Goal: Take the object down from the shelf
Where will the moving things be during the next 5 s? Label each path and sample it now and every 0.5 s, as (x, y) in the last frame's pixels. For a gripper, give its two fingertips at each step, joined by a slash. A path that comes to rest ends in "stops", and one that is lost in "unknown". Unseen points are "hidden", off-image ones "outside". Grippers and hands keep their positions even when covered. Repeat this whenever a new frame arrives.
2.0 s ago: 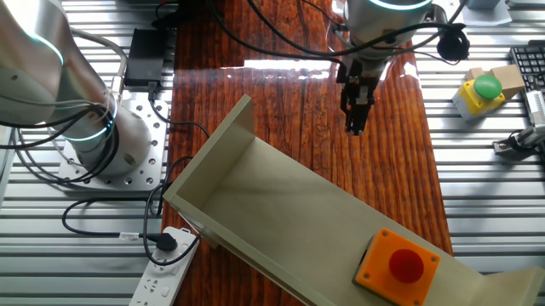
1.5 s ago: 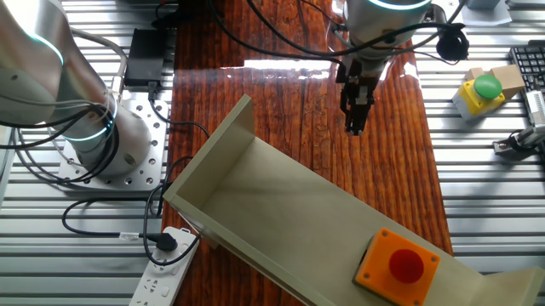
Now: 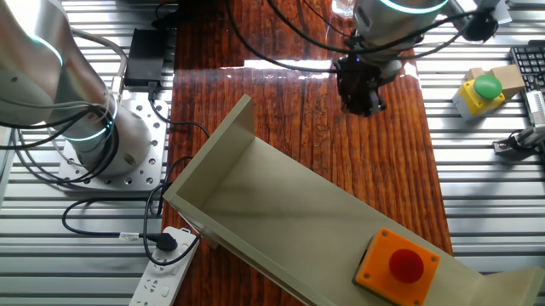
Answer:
gripper: (346, 110)/(347, 111) (346, 110)/(346, 110) (345, 108)/(345, 108) (347, 104)/(347, 104) (346, 103)/(346, 103) (345, 103)/(345, 103) (347, 103)/(347, 103) (346, 103)/(346, 103) (345, 103)/(345, 103) (353, 119)/(355, 121) (362, 146)/(372, 152)

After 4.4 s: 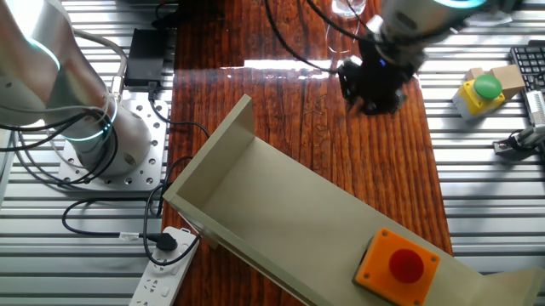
gripper: (352, 113)/(352, 113) (359, 142)/(369, 148) (368, 160)/(379, 166) (368, 160)/(379, 166) (366, 161)/(378, 167) (368, 161)/(379, 166) (367, 160)/(378, 166) (379, 177)/(404, 188) (370, 197)/(424, 223) (375, 213)/(432, 239) (382, 224)/(441, 249)

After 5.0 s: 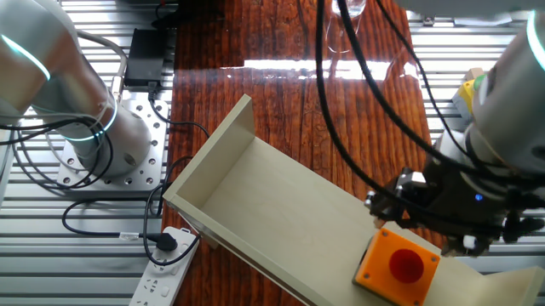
gripper: (382, 224)/(441, 249) (384, 233)/(443, 258) (382, 236)/(442, 261) (382, 239)/(441, 266) stops

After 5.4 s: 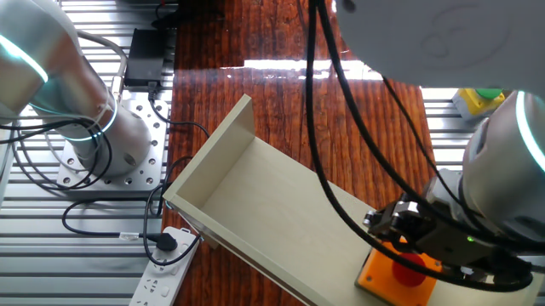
orange box with red button: (398, 273) (401, 267) (405, 251) (408, 228) (407, 198) (401, 173) (392, 158) (383, 156) (369, 158) stops
gripper: (382, 239)/(440, 268) (385, 234)/(442, 262) (390, 218)/(446, 247) (394, 195)/(448, 225) (394, 159)/(446, 190) (390, 136)/(437, 167) (381, 124)/(423, 155) (372, 129)/(410, 158) (359, 133)/(394, 161) (360, 133)/(396, 160) (358, 135)/(398, 157)

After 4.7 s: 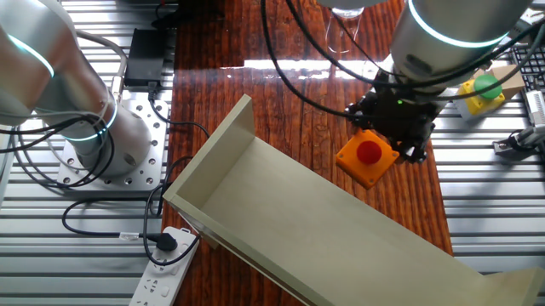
orange box with red button: (367, 159) (370, 161) (370, 161) (362, 151) (352, 142) (344, 143) (339, 140) (336, 136) (334, 136) stops
gripper: (359, 133)/(396, 159) (357, 136)/(398, 156) (357, 138)/(399, 154) (353, 124)/(391, 145) (345, 121)/(377, 142) (337, 121)/(367, 142) (332, 118)/(360, 139) (331, 115)/(359, 136) (329, 113)/(355, 135) (326, 116)/(353, 137) (326, 116)/(354, 137)

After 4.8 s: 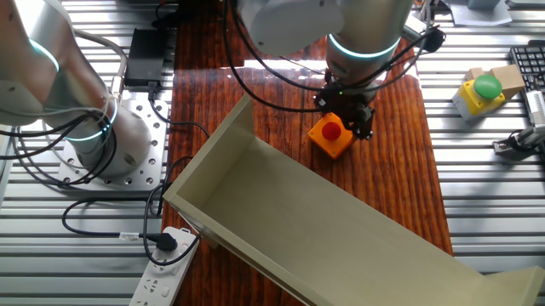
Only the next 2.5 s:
gripper: (326, 116)/(354, 137) (327, 116)/(355, 137) (328, 114)/(357, 134) (328, 113)/(358, 134) (331, 108)/(368, 133) (350, 107)/(384, 130)

